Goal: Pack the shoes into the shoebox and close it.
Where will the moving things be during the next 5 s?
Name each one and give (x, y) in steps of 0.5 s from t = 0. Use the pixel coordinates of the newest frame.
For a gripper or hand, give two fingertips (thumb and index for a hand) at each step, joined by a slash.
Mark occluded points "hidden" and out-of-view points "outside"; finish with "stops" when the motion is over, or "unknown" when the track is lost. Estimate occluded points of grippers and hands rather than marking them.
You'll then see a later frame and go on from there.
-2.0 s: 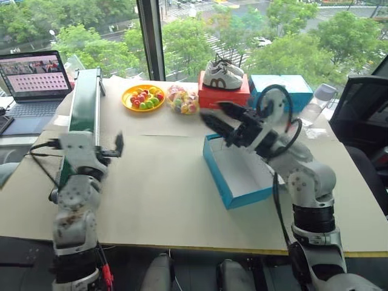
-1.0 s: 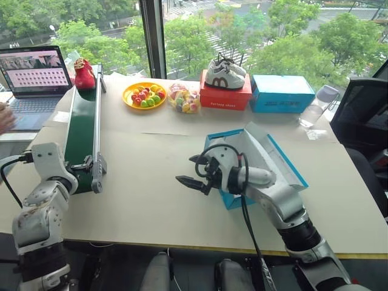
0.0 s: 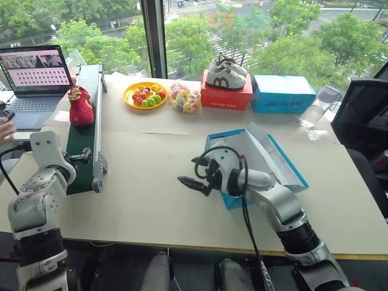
red shoe: (81, 107) (78, 127) (76, 149) (78, 155) (124, 122) (171, 122) (192, 125) (193, 124) (223, 121) (238, 140) (234, 153)
left gripper: (88, 148)/(80, 166) (87, 148)/(80, 166) (83, 148)/(77, 165) (81, 149)/(77, 159) (124, 119)/(127, 132) (170, 121)/(169, 130) (189, 125)/(187, 133) (192, 126)/(190, 135) (191, 145)/(199, 153) (193, 156)/(206, 163) (192, 155)/(206, 162)
right gripper: (177, 178)/(191, 160) (178, 179)/(192, 162) (179, 180)/(193, 163) (180, 179)/(194, 162) (181, 154)/(198, 144) (189, 125)/(197, 124) (187, 117)/(194, 121) (190, 120)/(195, 122) (223, 118)/(228, 118) (237, 136)/(242, 130) (229, 136)/(239, 127)
hand on the left: (8, 120)/(15, 124) (15, 115)/(30, 115) (17, 117)/(33, 115) (19, 117)/(35, 117) (16, 116)/(31, 115) (10, 108)/(23, 106) (7, 104)/(19, 103) (6, 104)/(17, 102) (7, 110)/(19, 112) (6, 113)/(16, 118) outside

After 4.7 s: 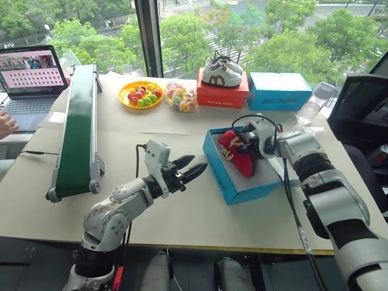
red shoe: hidden hidden hidden (83, 68) (80, 82) (78, 96) (76, 114) (89, 126) (124, 126) (159, 126) (171, 125)
left gripper: (195, 156)/(208, 163) (191, 154)/(204, 162) (150, 154)/(156, 165) (89, 158)/(84, 175) (91, 159)/(85, 175) (93, 159)/(86, 175) (93, 159)/(86, 175) (104, 156)/(100, 170) (130, 146)/(135, 156) (155, 136)/(169, 143) (166, 134)/(181, 140)
right gripper: (236, 149)/(241, 140) (225, 128)/(238, 119) (205, 140)/(219, 126) (176, 182)/(189, 162) (175, 183)/(188, 162) (174, 182)/(187, 161) (174, 182)/(187, 161) (178, 175)/(190, 153) (187, 156)/(196, 132) (196, 137)/(202, 111) (197, 134)/(199, 112)
hand on the left: (4, 112)/(13, 119) outside outside (82, 61)/(92, 65) outside outside outside outside outside outside outside

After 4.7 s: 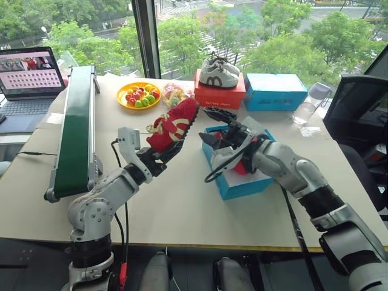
red shoe: (231, 152) (231, 152) (231, 152) (231, 152) (231, 152) (231, 152) (231, 152) (229, 153) (226, 156) (218, 160) (217, 160)
red shoe: (173, 126) (170, 124) (167, 122) (173, 120) (180, 113) (186, 107) (227, 79) (241, 136) (239, 164) (225, 167) (221, 166)
blue shoebox with hinged lid: (247, 159) (247, 159) (247, 159) (247, 159) (247, 159) (247, 159) (247, 159) (246, 160) (243, 161) (234, 163) (233, 164)
left gripper: (168, 135)/(184, 140) (164, 134)/(180, 139) (160, 133)/(175, 138) (166, 132)/(182, 136) (169, 132)/(189, 139) (173, 132)/(196, 142) (182, 151)/(204, 165) (183, 163)/(201, 182) (183, 165)/(200, 186) (185, 162)/(202, 183) (187, 161)/(204, 181)
right gripper: (198, 133)/(203, 109) (197, 134)/(196, 114) (195, 136)/(189, 119) (194, 137)/(184, 124) (197, 125)/(189, 114) (201, 112)/(195, 103) (240, 82)/(236, 74) (244, 132)/(247, 128) (238, 156)/(240, 150) (220, 165)/(217, 151) (214, 161)/(209, 148)

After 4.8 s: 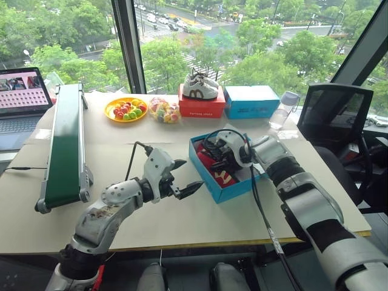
red shoe: (214, 161) (221, 159) (227, 156) (227, 156) (229, 156) (229, 156) (230, 155) (227, 154) (226, 154) hidden hidden
red shoe: (218, 167) (224, 164) (229, 161) (229, 161) (232, 161) (232, 161) (234, 160) (234, 158) (232, 159) hidden hidden
blue shoebox with hinged lid: (230, 165) (238, 162) (244, 159) (244, 159) (246, 159) (246, 159) (247, 158) (247, 149) (233, 156) stops
left gripper: (187, 161)/(204, 181) (188, 161)/(205, 181) (188, 160)/(205, 180) (186, 158)/(204, 178) (185, 159)/(202, 179) (184, 159)/(201, 179) (182, 156)/(200, 176) (182, 154)/(200, 174) (182, 152)/(199, 172) stops
right gripper: (211, 168)/(203, 152) (219, 152)/(218, 143) (223, 140)/(227, 137) (222, 140)/(225, 135) (260, 131)/(264, 128) (288, 184)/(291, 180) (283, 178)/(286, 167) (289, 151)/(298, 144) (263, 123)/(266, 119) (229, 140)/(232, 138) (211, 143)/(214, 141)

